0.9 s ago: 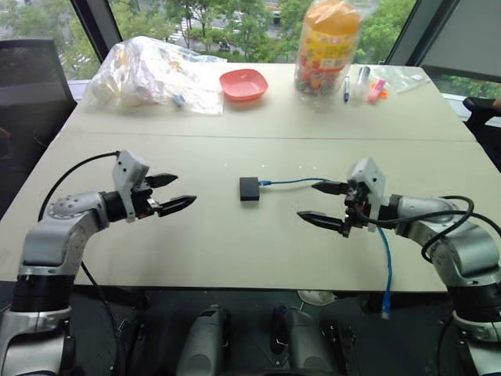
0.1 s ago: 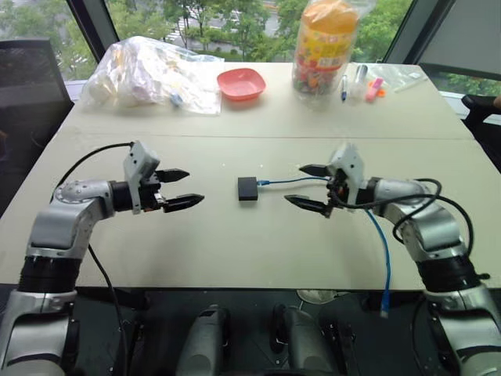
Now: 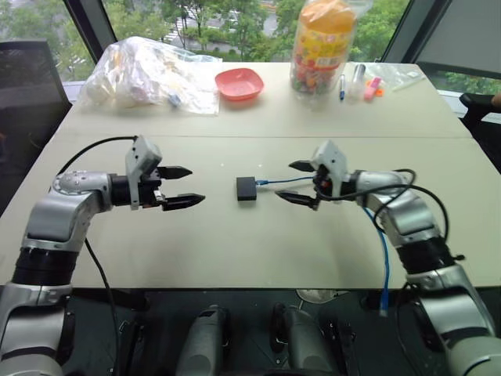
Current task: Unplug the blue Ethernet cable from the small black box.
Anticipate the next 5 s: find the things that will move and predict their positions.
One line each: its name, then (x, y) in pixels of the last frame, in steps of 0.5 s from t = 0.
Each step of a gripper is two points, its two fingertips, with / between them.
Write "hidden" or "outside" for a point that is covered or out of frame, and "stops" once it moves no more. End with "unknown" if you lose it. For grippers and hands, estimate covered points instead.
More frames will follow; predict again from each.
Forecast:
small black box: (246, 189) (240, 189) (249, 150) (243, 130) (238, 115) (233, 105) (229, 108) (226, 112) (224, 100) (238, 107) (243, 112)
blue Ethernet cable: (359, 206) (352, 204) (356, 196) (352, 180) (347, 172) (308, 172) (310, 185) (325, 177) (312, 149) (340, 154) (347, 158)
left gripper: (206, 197)/(193, 172) (207, 210)/(195, 184) (201, 166)/(188, 152) (227, 140)/(218, 132) (240, 122)/(235, 119) (237, 111)/(232, 109) (235, 113)/(230, 112) (231, 119)/(226, 117) (230, 107)/(225, 105) (244, 115)/(238, 113) (249, 119)/(242, 118)
right gripper: (274, 192)/(288, 164) (251, 189)/(257, 173) (263, 146)/(264, 143) (260, 125)/(261, 120) (257, 119)/(261, 105) (263, 120)/(277, 117) (281, 137)/(300, 134) (301, 117)/(325, 109) (287, 144)/(306, 128) (257, 127)/(272, 123) (253, 111)/(267, 111)

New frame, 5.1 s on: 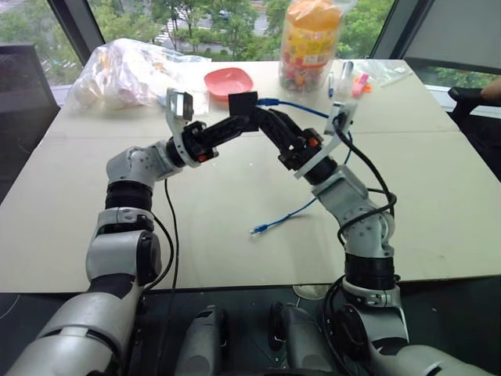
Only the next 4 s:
small black box: (243, 112) (244, 117) (244, 116) (244, 116) (246, 119) (246, 120) (245, 119) (237, 111) (257, 129)
blue Ethernet cable: (347, 158) (348, 159) (349, 159) (347, 158) (346, 158) (347, 157) (347, 157) (361, 176) (348, 206)
left gripper: (249, 120)/(243, 118) (250, 124)/(243, 122) (249, 122)/(243, 121) (250, 121)/(244, 120) (252, 125)/(246, 123) (252, 126)/(246, 124) (250, 124)/(245, 123) (240, 117)/(235, 116) (261, 136)/(253, 131)
right gripper: (254, 108)/(268, 109) (260, 100)/(265, 103) (260, 100)/(264, 102) (257, 100)/(262, 102) (250, 102)/(258, 105) (251, 102)/(259, 106) (258, 105)/(263, 107) (299, 103)/(303, 104) (308, 146)/(326, 139)

